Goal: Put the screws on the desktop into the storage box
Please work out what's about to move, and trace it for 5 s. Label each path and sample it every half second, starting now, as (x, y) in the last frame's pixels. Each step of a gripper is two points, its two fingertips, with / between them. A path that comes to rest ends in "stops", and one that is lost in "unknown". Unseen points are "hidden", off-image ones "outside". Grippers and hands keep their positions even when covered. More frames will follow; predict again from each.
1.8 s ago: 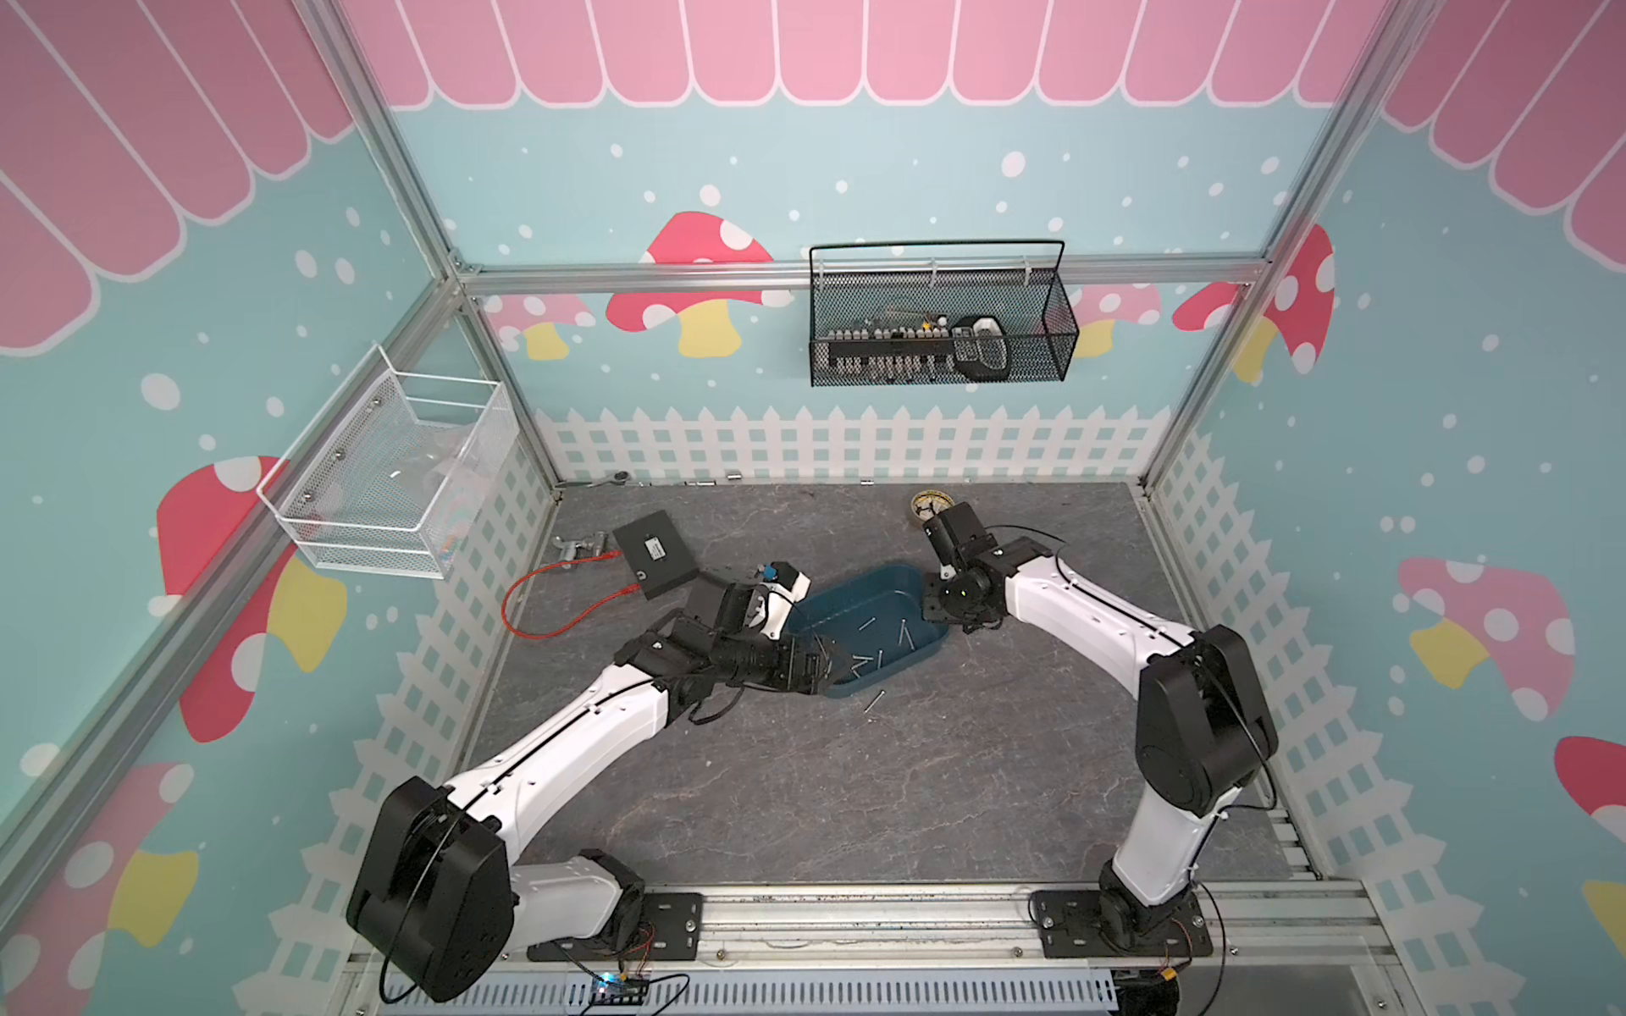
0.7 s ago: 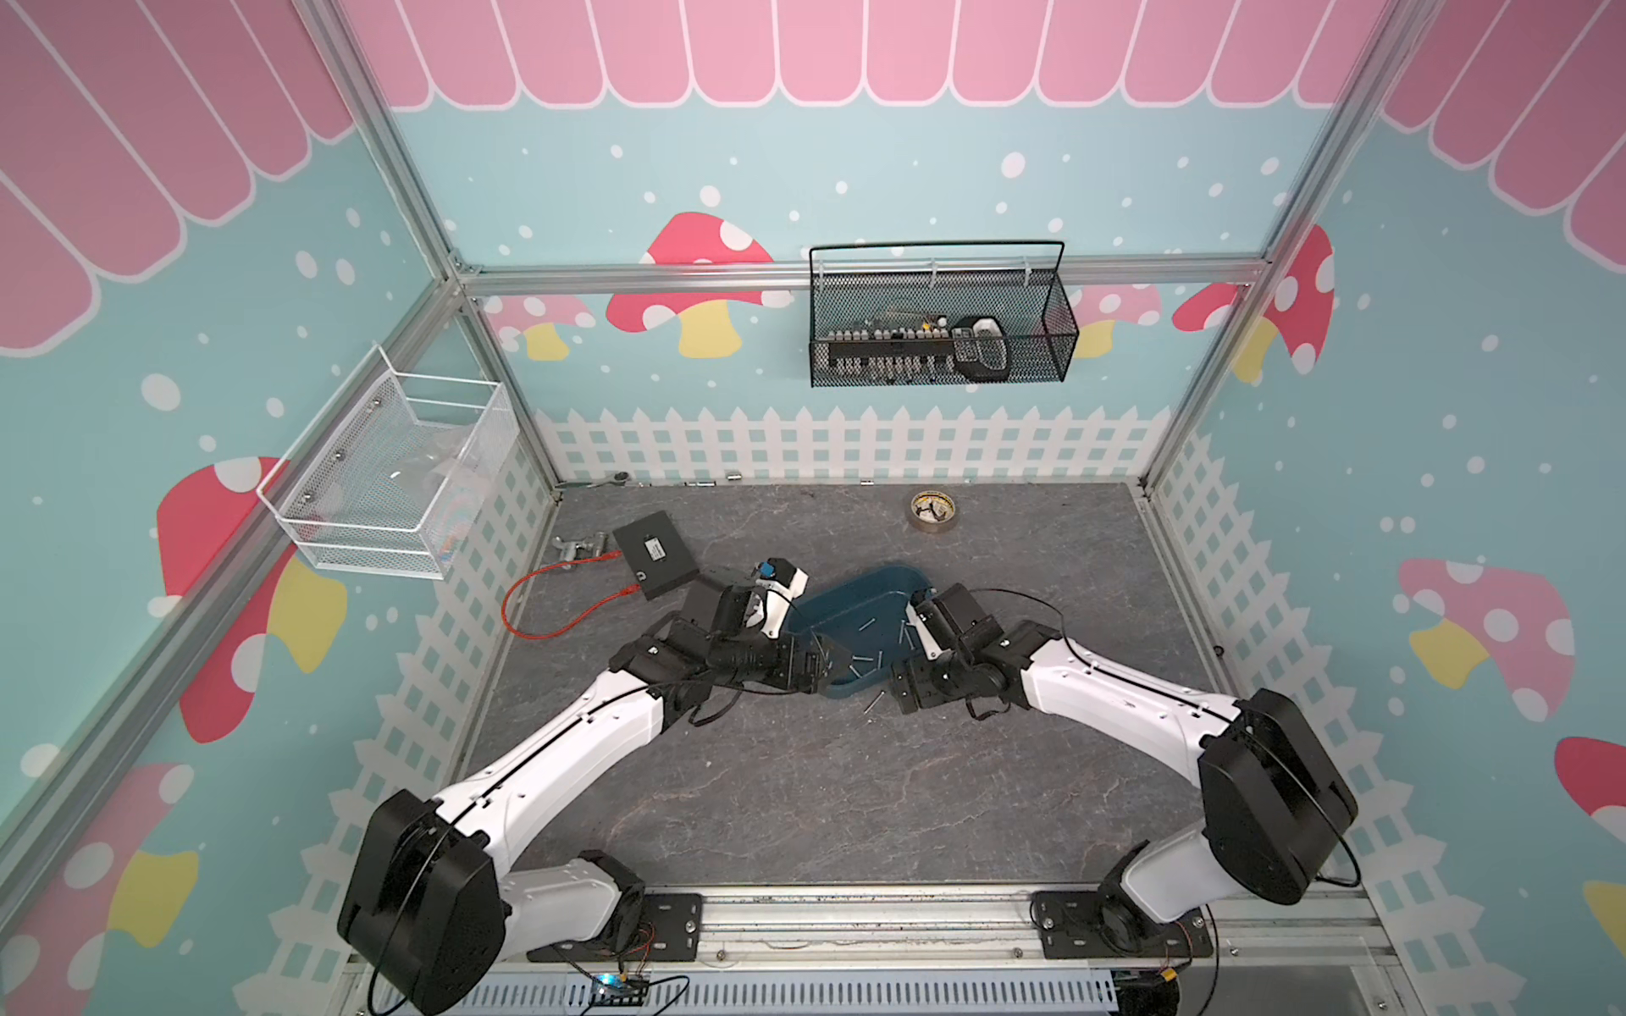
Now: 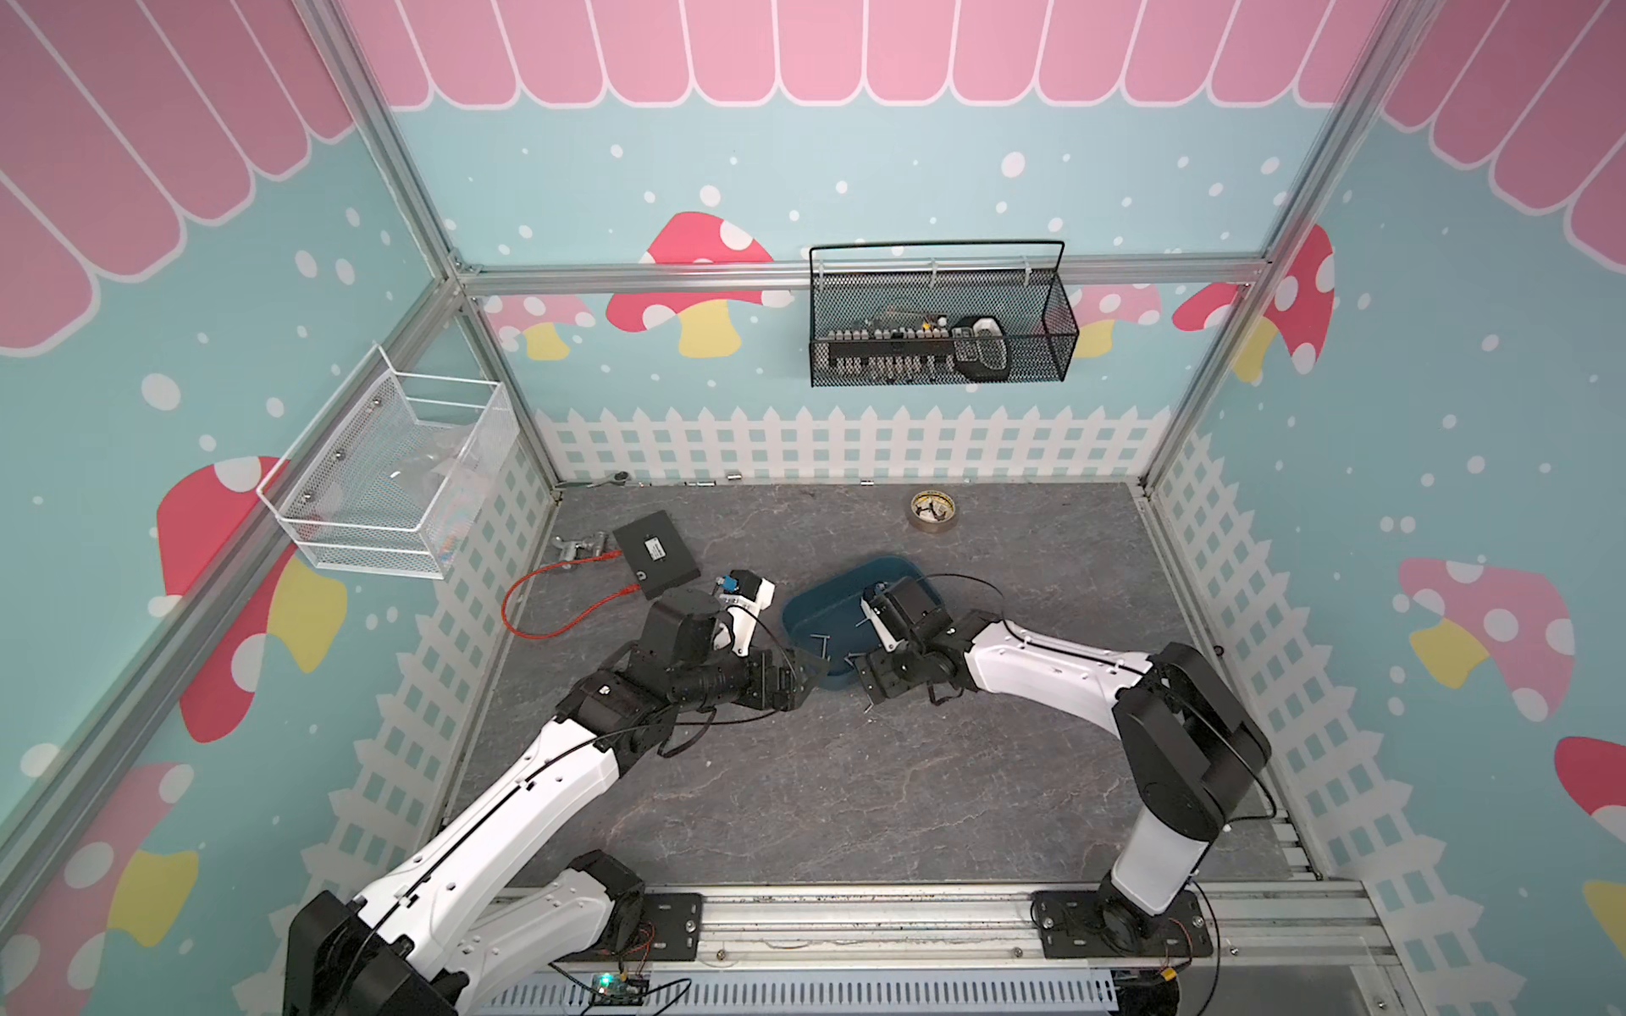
robot's left gripper: (773, 659)/(826, 668) (784, 673)/(838, 685) (805, 688)/(860, 704) (841, 689)/(888, 709) (870, 692)/(899, 707) (877, 696)/(899, 709) (874, 695)/(893, 707) (881, 695)/(893, 702) (886, 699)/(891, 701) (903, 691)/(906, 692) (902, 665)/(905, 666)
robot's right gripper: (862, 678)/(912, 653) (846, 654)/(893, 625) (898, 659)/(951, 628) (929, 704)/(976, 671) (943, 737)/(989, 707) stops

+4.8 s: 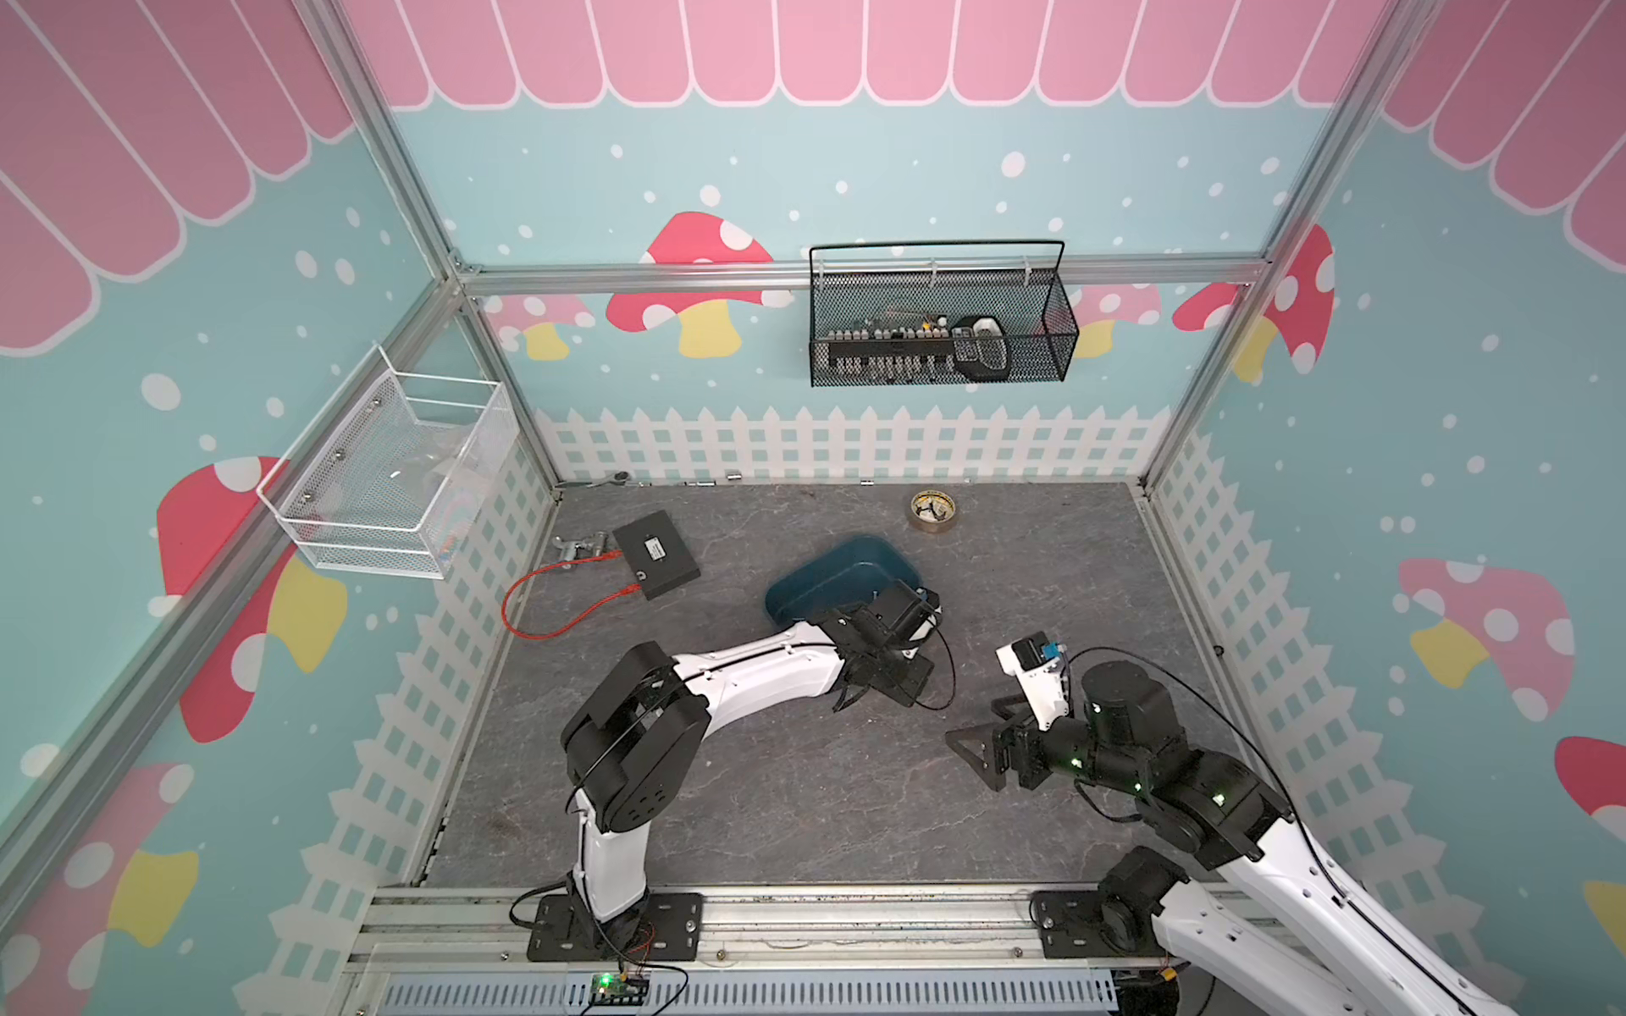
robot's left gripper: (912, 677)/(914, 678) (882, 624)/(884, 625) (873, 596)/(875, 597) (884, 624)/(910, 631) (890, 655)/(917, 659) (895, 657)/(916, 661) (897, 655)/(916, 659) (896, 658)/(915, 662) (902, 661)/(918, 665) (913, 661)/(917, 662) (922, 667)/(924, 668)
robot's right gripper: (948, 736)/(992, 708) (948, 736)/(992, 708) (949, 733)/(995, 706) (961, 717)/(1013, 698) stops

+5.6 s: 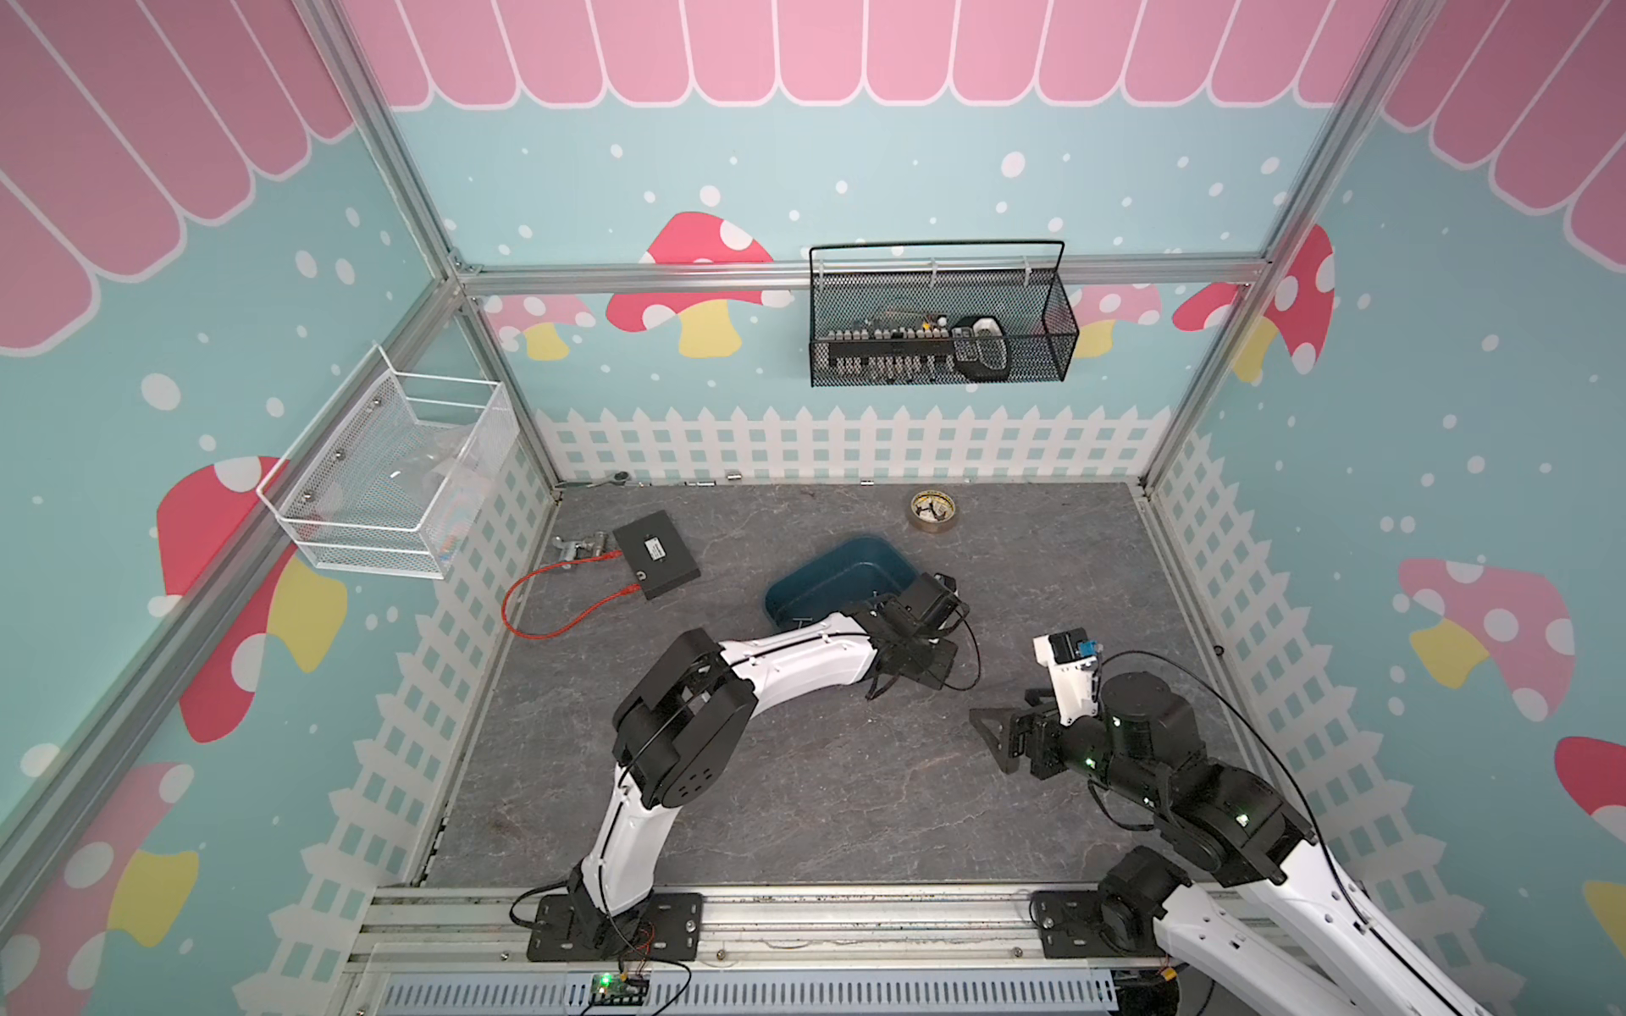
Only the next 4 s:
robot's left gripper: (934, 660)/(937, 661) (900, 608)/(902, 609) (864, 585)/(873, 586) (832, 581)/(886, 590) (778, 564)/(838, 568) (698, 570)/(758, 563) (662, 582)/(722, 570) (635, 594)/(694, 584) (636, 602)/(696, 600)
robot's right gripper: (972, 713)/(1026, 696) (972, 713)/(1026, 696) (971, 713)/(1025, 696) (963, 711)/(1018, 694) (975, 672)/(1037, 651) (1016, 604)/(1085, 596) (1040, 609)/(1104, 602) (1032, 605)/(1094, 594) (1030, 621)/(1093, 607)

